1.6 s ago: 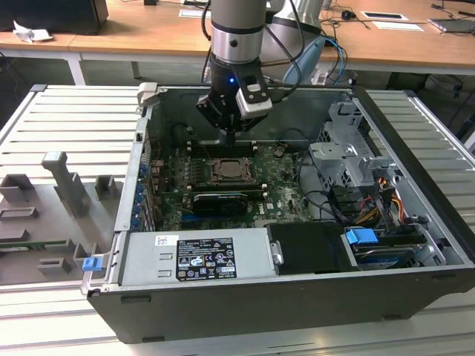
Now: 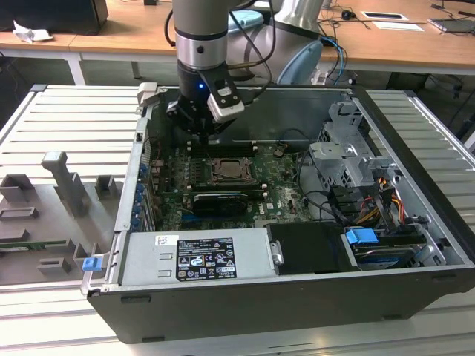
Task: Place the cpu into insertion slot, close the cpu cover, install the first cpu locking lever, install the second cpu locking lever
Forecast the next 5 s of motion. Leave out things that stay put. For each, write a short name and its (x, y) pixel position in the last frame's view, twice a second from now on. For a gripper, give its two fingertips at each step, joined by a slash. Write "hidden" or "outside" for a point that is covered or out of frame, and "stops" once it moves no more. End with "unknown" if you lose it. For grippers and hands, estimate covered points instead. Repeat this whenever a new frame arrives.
first metal cpu locking lever: (206, 148) (206, 148) (206, 148) (206, 148) (206, 148) (206, 148) (206, 148) (206, 148) (206, 148) (212, 147) (225, 151)
gripper: (204, 151)/(204, 151) (203, 151)/(202, 151) (200, 151)/(199, 151) (198, 151)/(198, 151) (196, 151)/(196, 151) (194, 151)/(193, 151) (192, 149)/(192, 149) (192, 146)/(192, 146) (195, 146)/(194, 146) (203, 145)/(202, 145) (215, 146)/(215, 146)

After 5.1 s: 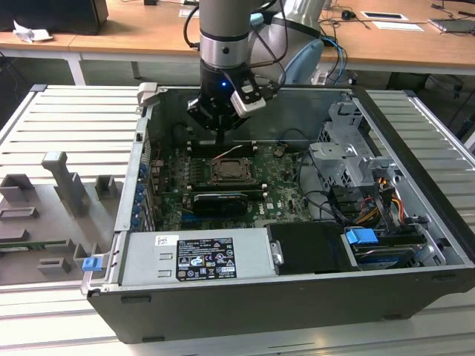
gripper: (219, 146)/(219, 146) (221, 144)/(221, 144) (222, 146)/(222, 146) (225, 147)/(225, 147) (228, 148)/(228, 148) (229, 150)/(229, 150) (231, 151)/(231, 151) (234, 153)/(233, 153) (236, 155)/(235, 155) stops

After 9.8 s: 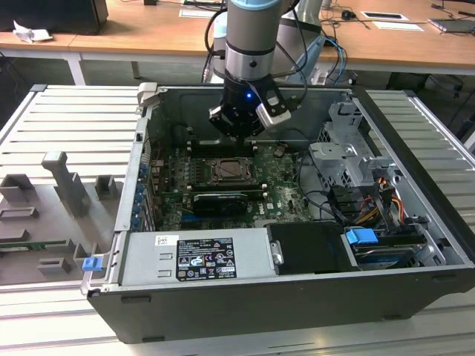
gripper: (239, 152)/(239, 152) (240, 159)/(240, 159) (240, 158)/(240, 158) (241, 165)/(241, 165) (241, 168)/(241, 168) (241, 172)/(240, 172) (239, 174)/(238, 174) (228, 177)/(227, 177) (224, 181)/(224, 181) (220, 182)/(220, 182) (216, 184)/(216, 184)

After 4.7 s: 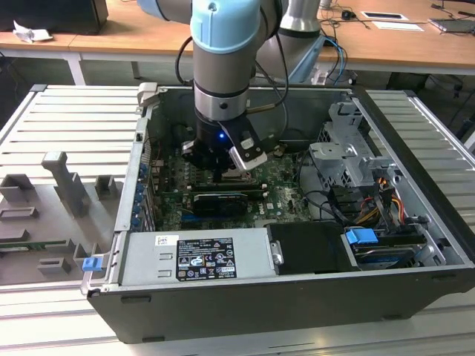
gripper: (218, 183)/(218, 183) (216, 184)/(215, 184) (213, 186)/(213, 186) (212, 187)/(212, 187) (209, 186)/(209, 186) (209, 184)/(209, 184) (209, 178)/(209, 178) (211, 177)/(211, 177) (215, 177)/(214, 177) (215, 180)/(215, 180) (215, 176)/(215, 176)

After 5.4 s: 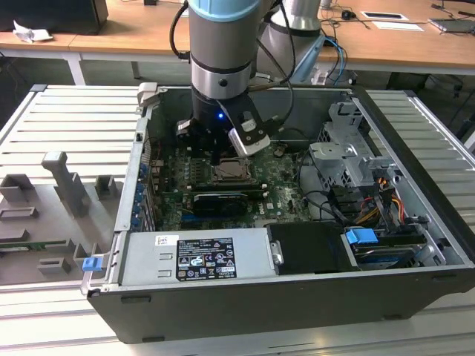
second metal cpu locking lever: (230, 174) (230, 174) (230, 175) (229, 177) (229, 180) stops
gripper: (216, 166)/(215, 166) (224, 168)/(223, 168) (223, 173)/(223, 173) (216, 177)/(216, 177) (216, 183)/(216, 183) (215, 185)/(214, 185) (214, 188)/(213, 188) (211, 188)/(211, 188) stops

